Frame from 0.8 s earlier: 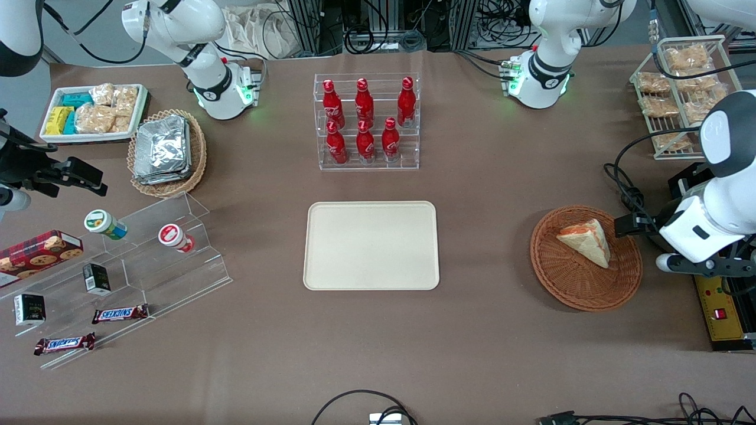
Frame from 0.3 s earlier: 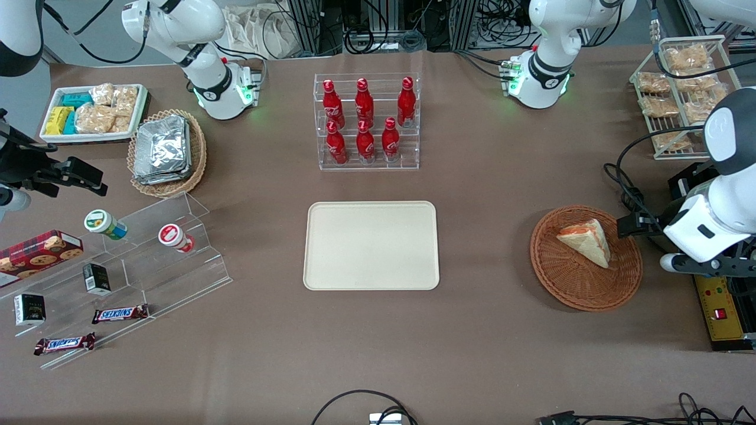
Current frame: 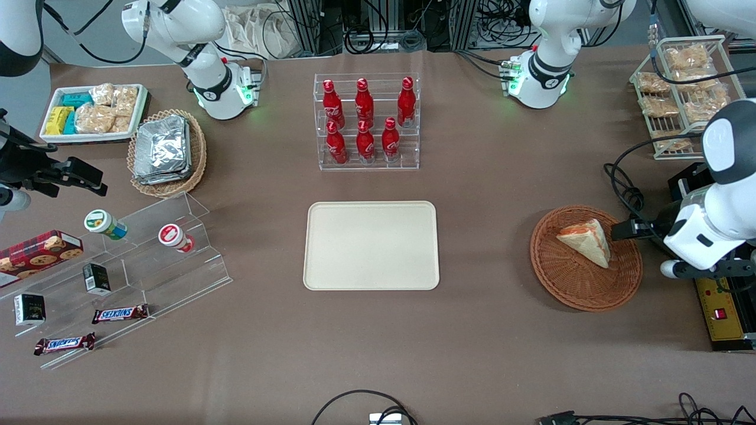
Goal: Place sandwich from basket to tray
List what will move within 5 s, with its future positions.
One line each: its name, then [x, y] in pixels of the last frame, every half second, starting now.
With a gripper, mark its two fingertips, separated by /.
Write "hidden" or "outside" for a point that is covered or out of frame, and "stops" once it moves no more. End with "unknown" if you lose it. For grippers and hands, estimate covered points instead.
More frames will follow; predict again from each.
triangular sandwich: [587, 242] [587, 242] [587, 242] [587, 242] [588, 242] [593, 244] [600, 244] [586, 236] [517, 233] [453, 238] [427, 246]
gripper: [615, 237]/[657, 234] [609, 252]/[639, 235] [588, 247]/[610, 224] [590, 243]/[607, 218] [586, 245]/[600, 219] [583, 245]/[589, 232] [601, 240]/[604, 234] [597, 227]/[602, 222] [510, 212]/[518, 210] [449, 219]/[456, 218] [423, 233]/[430, 232]

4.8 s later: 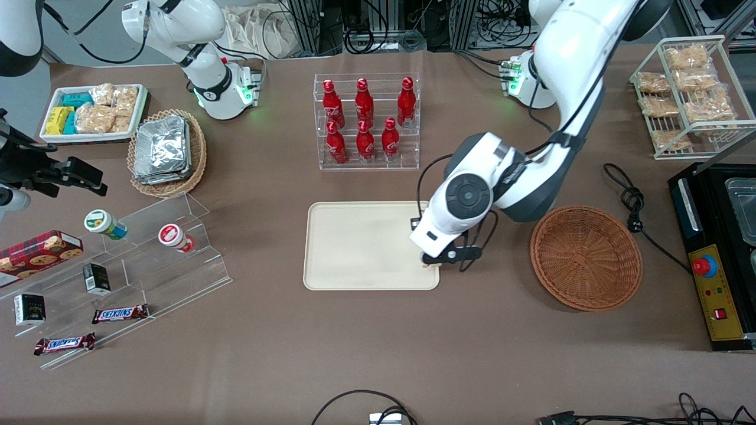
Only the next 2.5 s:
gripper: [431, 228]/[438, 227] [419, 241]/[426, 240] [410, 242]/[427, 240] [433, 241]/[470, 234] [489, 242]/[529, 229] [546, 223]/[589, 215]

